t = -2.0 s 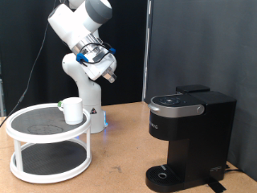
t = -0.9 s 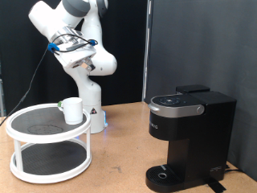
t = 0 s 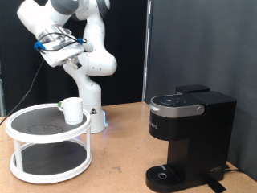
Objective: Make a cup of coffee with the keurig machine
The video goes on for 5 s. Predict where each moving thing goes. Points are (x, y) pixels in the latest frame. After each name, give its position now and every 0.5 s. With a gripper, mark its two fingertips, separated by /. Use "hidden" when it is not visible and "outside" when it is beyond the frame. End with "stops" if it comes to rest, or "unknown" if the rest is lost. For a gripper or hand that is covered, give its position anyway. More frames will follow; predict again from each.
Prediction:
gripper: (79, 69)/(79, 69) (71, 66)/(71, 66) (66, 68)/(66, 68) (64, 75)/(64, 75) (66, 82)/(58, 85) (63, 92)/(51, 97) (64, 99)/(51, 104) (67, 103)/(55, 109) (68, 104)/(58, 109) (65, 106)/(63, 107) (61, 105)/(61, 105)

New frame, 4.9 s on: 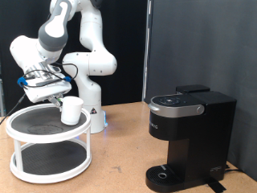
white mug with green tape on handle: (71, 110) (72, 102) (73, 92) (88, 94) (102, 96) (110, 100) (114, 108) (115, 121) (118, 131) (121, 137) (128, 141)
gripper: (62, 106)/(62, 106) (63, 99)/(63, 99) (64, 89)/(64, 89) (71, 89)/(71, 89) (89, 93)/(89, 93) (101, 96)/(101, 96) (103, 105)/(103, 105) (105, 117)/(105, 117) (108, 126)/(108, 126) (111, 132)/(111, 132) (118, 136)/(118, 136)

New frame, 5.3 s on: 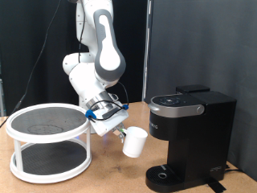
white mug with green tape on handle: (134, 142) (143, 147) (152, 150) (154, 153) (155, 157) (157, 160) (160, 163) (161, 163) (159, 162) stops
gripper: (124, 137)/(124, 137) (133, 141)/(133, 141) (142, 144)/(142, 144) (145, 147)/(145, 147) (145, 151)/(145, 151) (148, 154)/(148, 154) (150, 157)/(150, 157) (151, 158)/(151, 158) (146, 156)/(142, 162) (139, 150)/(132, 159) (144, 142)/(138, 152)

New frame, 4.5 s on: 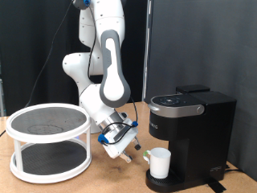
gripper: (139, 150)/(132, 159) (144, 142)/(138, 152) (146, 126)/(140, 135) (150, 106)/(145, 115) (150, 99)/(146, 105) (151, 77)/(147, 81) (151, 58)/(146, 62) (155, 56)/(152, 56) (161, 54)/(165, 56) (160, 59)/(165, 59) (156, 56)/(168, 60)

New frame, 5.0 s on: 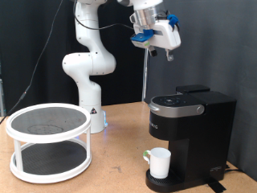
gripper: (156, 56)/(168, 60) (155, 62)/(169, 66) (165, 67)/(181, 68) (168, 77)/(183, 79) (166, 89)/(180, 92) (169, 96)/(173, 97) (170, 99)/(170, 99) (168, 99)/(168, 99) stops

